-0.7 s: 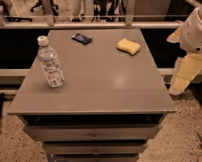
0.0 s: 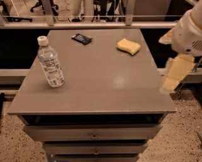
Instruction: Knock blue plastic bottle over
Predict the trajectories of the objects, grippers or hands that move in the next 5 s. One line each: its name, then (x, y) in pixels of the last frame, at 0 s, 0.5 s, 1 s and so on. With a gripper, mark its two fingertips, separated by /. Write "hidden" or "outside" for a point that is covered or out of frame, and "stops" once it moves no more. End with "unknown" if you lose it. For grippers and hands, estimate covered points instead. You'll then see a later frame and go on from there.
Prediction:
clear plastic bottle with blue label: (51, 63) (51, 63) (51, 63) (51, 63) (51, 63) (51, 63) (51, 63) (52, 61) (56, 55) (62, 43) (74, 53)
robot gripper with yellow fingers: (165, 91)/(160, 41) (132, 85)/(134, 39) (99, 79)/(107, 36) (76, 75)/(87, 35) (71, 75)/(83, 34) (53, 74)/(68, 37) (40, 75)/(58, 40) (38, 69)/(52, 45) (44, 60)/(53, 44) (51, 51)/(58, 34) (65, 60)/(71, 45)

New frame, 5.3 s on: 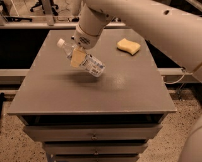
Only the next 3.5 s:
clear plastic bottle with blue label: (83, 59) (85, 63) (85, 66) stops
robot gripper with yellow fingers: (74, 66)/(79, 53) (76, 70)/(80, 57) (74, 76)/(81, 55) (72, 81)/(83, 50) (75, 81)/(85, 47) (77, 87)/(94, 46) (83, 89)/(102, 43) (96, 78)/(112, 33)

